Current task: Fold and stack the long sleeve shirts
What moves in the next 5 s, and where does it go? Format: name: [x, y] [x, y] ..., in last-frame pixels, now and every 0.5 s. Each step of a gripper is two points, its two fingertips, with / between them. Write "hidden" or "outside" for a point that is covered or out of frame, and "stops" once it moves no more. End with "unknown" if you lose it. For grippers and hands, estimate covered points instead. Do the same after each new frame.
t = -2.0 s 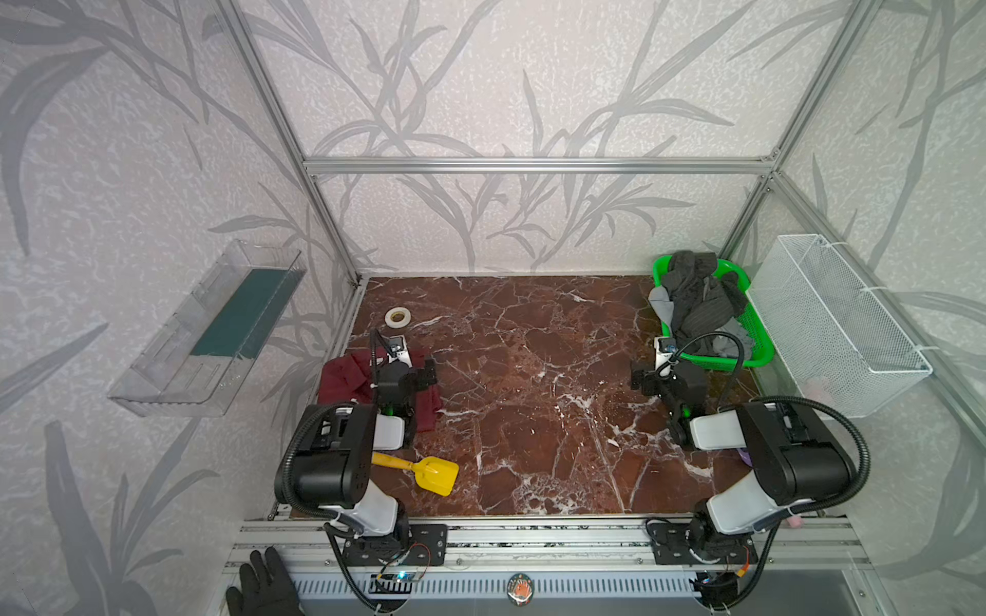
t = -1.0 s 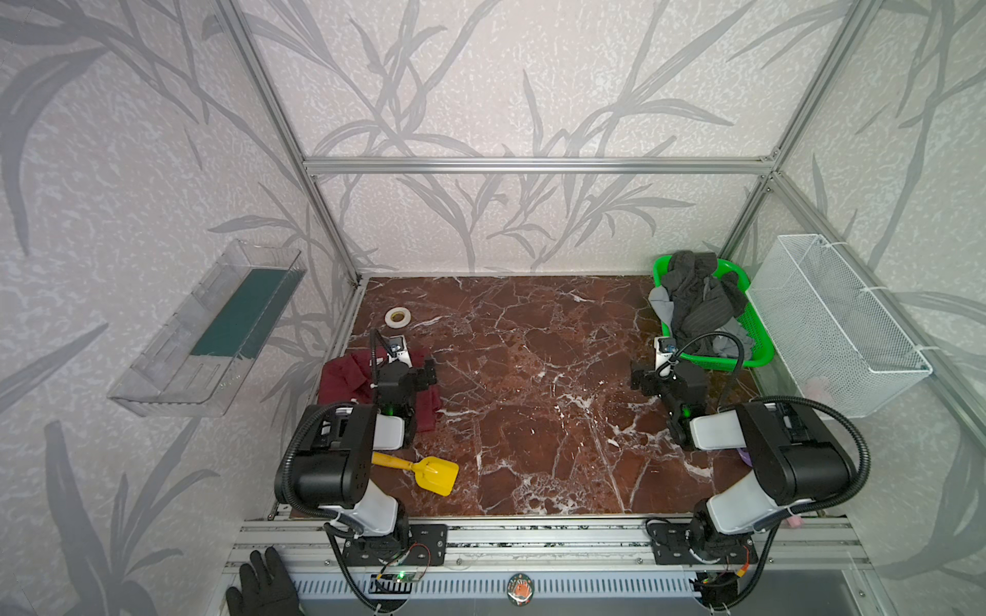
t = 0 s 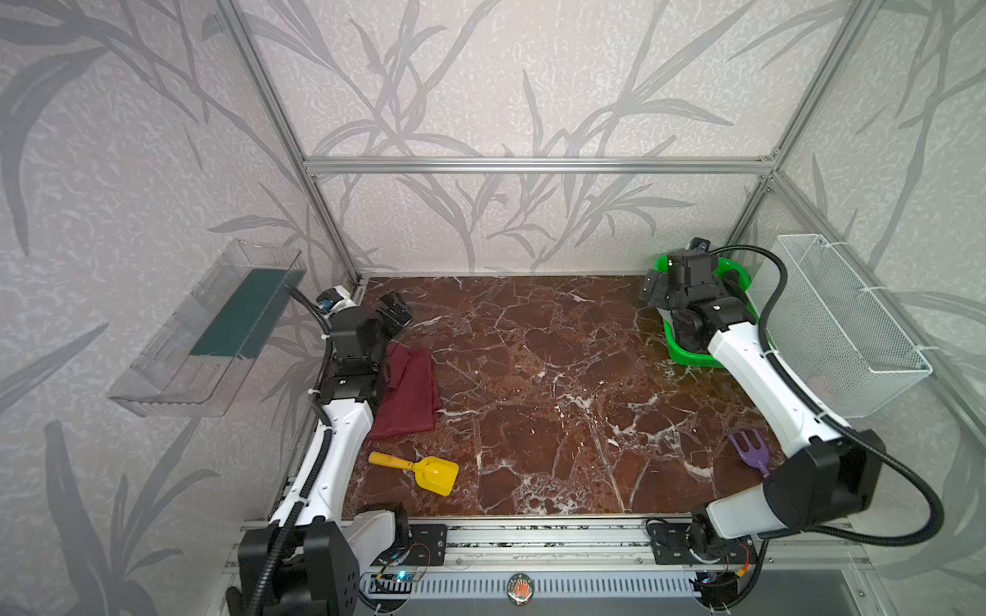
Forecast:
dark pinstriped shirt: [703, 299] [703, 299] [703, 299] [702, 298] [701, 295] [690, 272] [637, 267] [545, 341] [493, 394] [510, 399] [515, 401]
left gripper: [394, 293]/[411, 316] [406, 318]/[424, 341] [411, 326]/[428, 349] [412, 327]/[429, 352] [413, 329]/[429, 354] [413, 330]/[430, 354] [413, 330]/[430, 354] [422, 330]/[433, 353] [460, 343]/[458, 370] [485, 373]/[482, 397] [496, 392]/[496, 404]
right gripper: [642, 296]/[653, 273] [669, 316]/[687, 306] [672, 327]/[690, 323] [676, 319]/[682, 317] [676, 291]/[681, 288] [685, 221]/[689, 216] [616, 191]/[620, 185] [566, 240]/[567, 234] [552, 250]/[552, 246] [576, 262]/[576, 258] [583, 267]/[583, 262]

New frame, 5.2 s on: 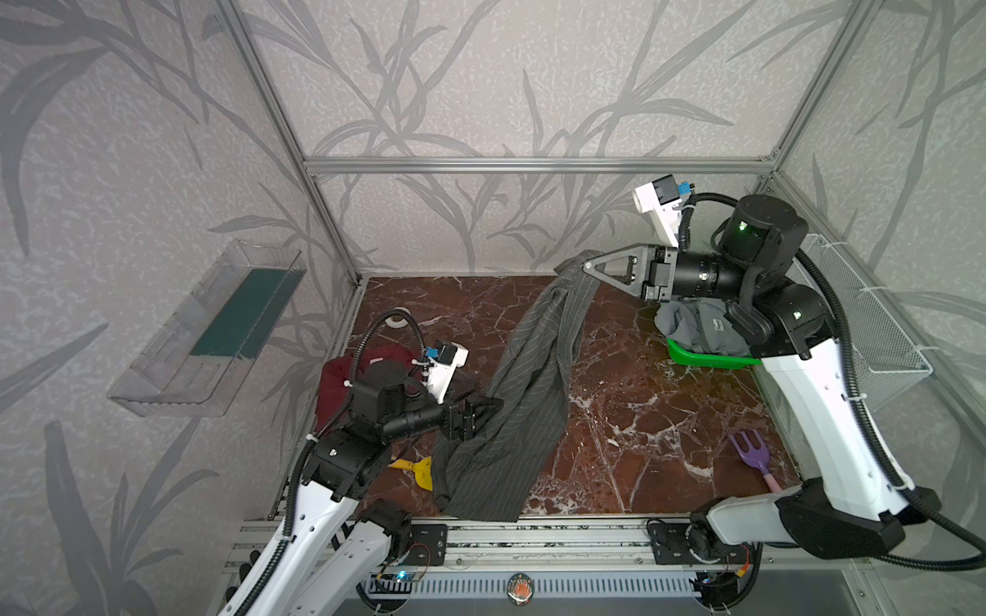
dark pinstriped shirt: [516, 402] [528, 386] [539, 348] [535, 314] [532, 323] [542, 361] [549, 397] stops
left gripper: [499, 399]/[501, 405] [466, 371]/[467, 376] [436, 303]/[439, 308] [382, 209]/[387, 214] [373, 179]/[379, 185] [471, 214]/[476, 219] [559, 263]/[562, 268] [540, 268]/[548, 272] [518, 273]/[532, 273] [446, 347]/[468, 338] [397, 391]/[422, 379]
right gripper: [584, 268]/[584, 263] [626, 255]/[627, 250] [680, 257]/[683, 252] [721, 260]/[724, 256] [756, 280]/[760, 276] [714, 329]/[717, 324] [666, 385]/[669, 380] [662, 382]/[669, 367] [650, 374]/[664, 348] [626, 383]/[636, 357] [610, 389]/[619, 363]

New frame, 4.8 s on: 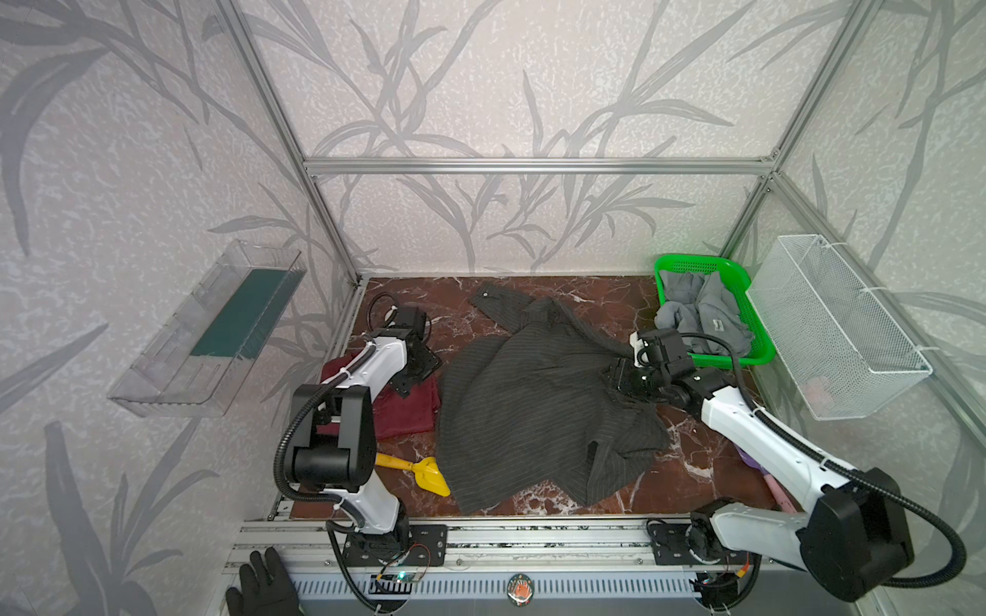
dark pinstriped shirt: [549, 400] [549, 400] [549, 400] [549, 400] [547, 398] [544, 391] [541, 384] stops
left gripper: [404, 391]/[430, 377] [388, 391]/[410, 382] [391, 374]/[416, 367] [432, 368]/[455, 359] [438, 363]/[458, 356] [442, 338]/[455, 334] [440, 319]/[451, 315] [415, 321]/[438, 310] [397, 363]/[429, 345] [393, 370]/[422, 351] [393, 370]/[420, 350]
right gripper: [612, 388]/[619, 362] [609, 391]/[618, 365] [613, 393]/[621, 367] [613, 391]/[621, 367] [613, 391]/[621, 367] [613, 390]/[621, 367] [604, 401]/[609, 378] [558, 458]/[551, 434] [520, 466]/[510, 445] [512, 465]/[501, 446] [515, 455]/[511, 449]

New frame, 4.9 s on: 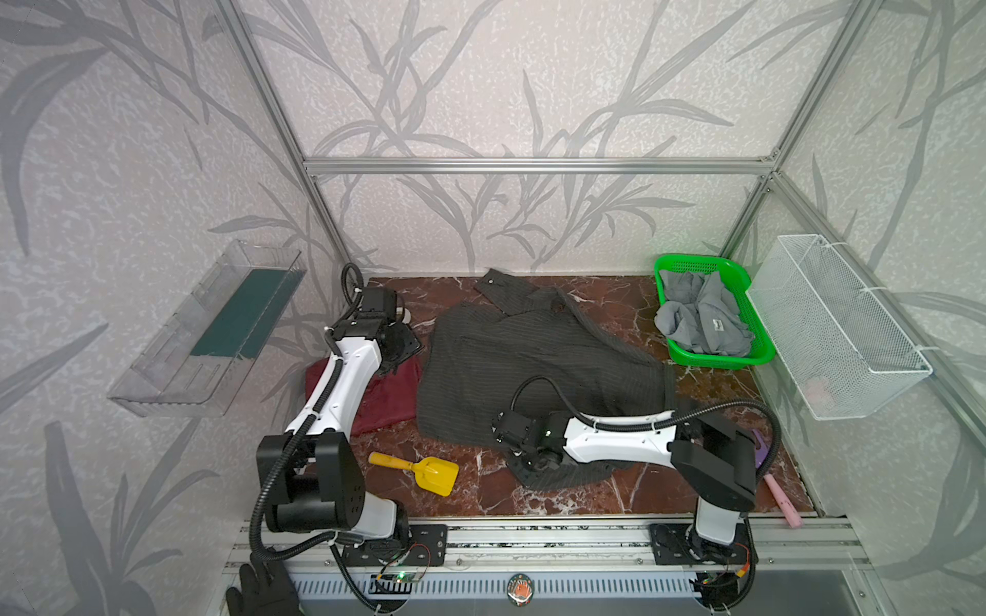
left gripper: [393, 370]/[419, 350] [396, 373]/[427, 350] [399, 376]/[431, 353] [410, 427]/[444, 405] [407, 448]/[441, 425] [407, 462]/[436, 436] [410, 466]/[438, 440] [415, 462]/[437, 442] [421, 455]/[431, 447] [423, 437]/[430, 432] [419, 421]/[425, 416]
right gripper: [513, 457]/[508, 451] [532, 440]/[532, 434] [552, 456]/[552, 450] [593, 425]/[593, 420] [596, 422]/[596, 417] [601, 422]/[601, 417] [601, 422]/[601, 417] [601, 422]/[601, 418] [602, 423]/[602, 419] [616, 422]/[616, 418] [647, 430]/[647, 425]

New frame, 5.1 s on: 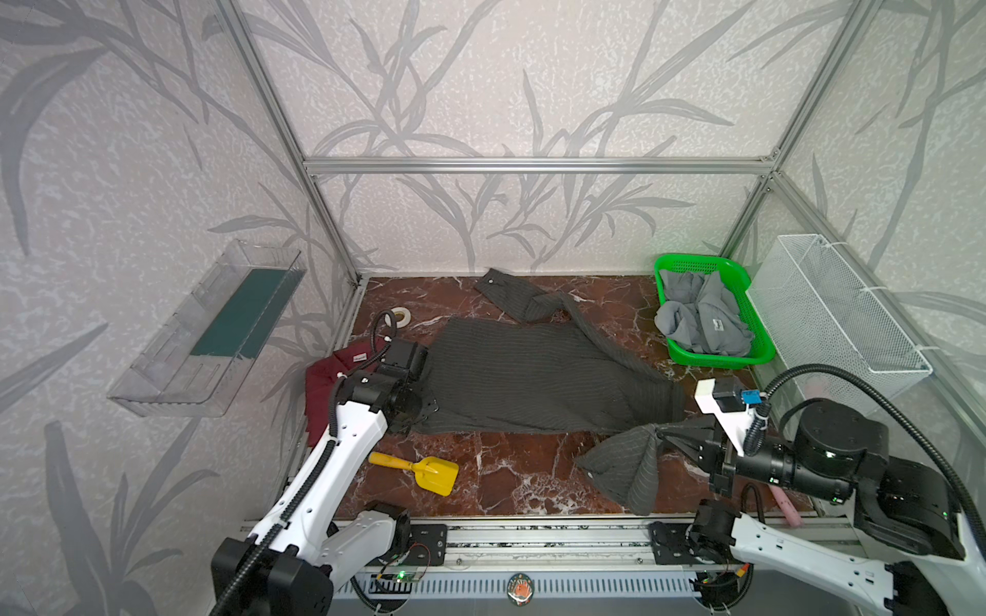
left gripper: [417, 417]/[424, 413] [424, 420]/[430, 415] [425, 417]/[431, 414] [419, 414]/[426, 411] [415, 413]/[427, 406] [417, 404]/[449, 384] [426, 406]/[455, 389] [428, 411]/[456, 396] [428, 412]/[456, 397] [425, 410]/[455, 392] [421, 407]/[455, 386]
right gripper: [656, 433]/[656, 428] [644, 398]/[644, 394] [648, 351]/[650, 347] [643, 358]/[644, 353] [643, 363]/[647, 356] [645, 372]/[659, 357] [651, 407]/[673, 426] [648, 398]/[671, 413] [641, 382]/[664, 392] [621, 407]/[633, 402] [602, 432]/[602, 412]

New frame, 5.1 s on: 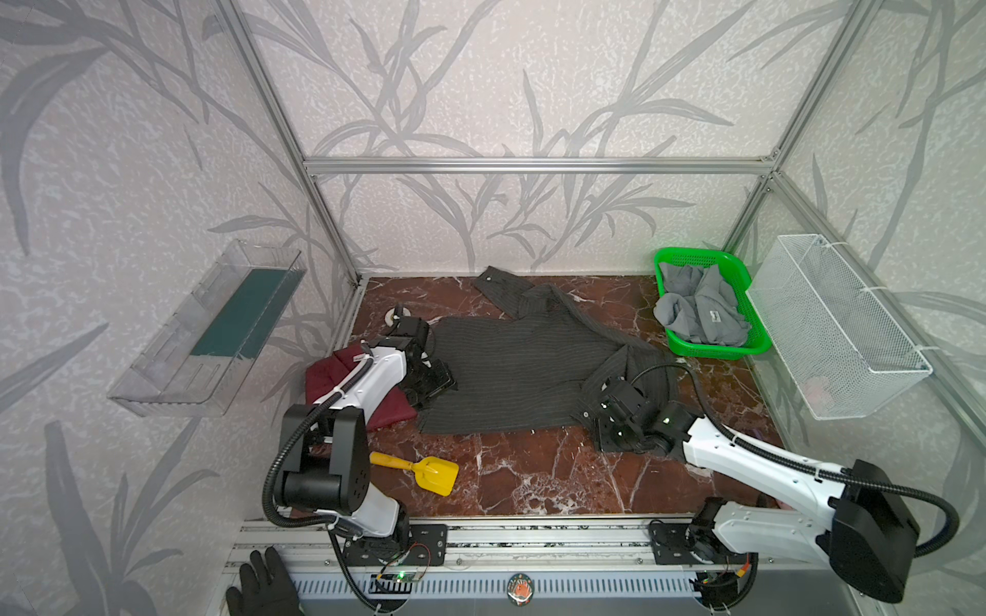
left gripper: [421, 407]/[454, 385] [421, 407]/[454, 383] [421, 407]/[454, 383] [421, 407]/[454, 383] [422, 407]/[456, 384] [423, 409]/[458, 386] [443, 375]/[473, 363] [476, 318]/[495, 325] [509, 276]/[519, 294] [533, 264]/[535, 283] [541, 263]/[535, 285]
right gripper: [596, 439]/[593, 414] [589, 439]/[585, 416] [604, 386]/[603, 379] [635, 291]/[636, 285] [605, 229]/[606, 223] [600, 227]/[602, 221] [592, 252]/[593, 246] [573, 273]/[573, 267] [563, 285]/[563, 279] stops

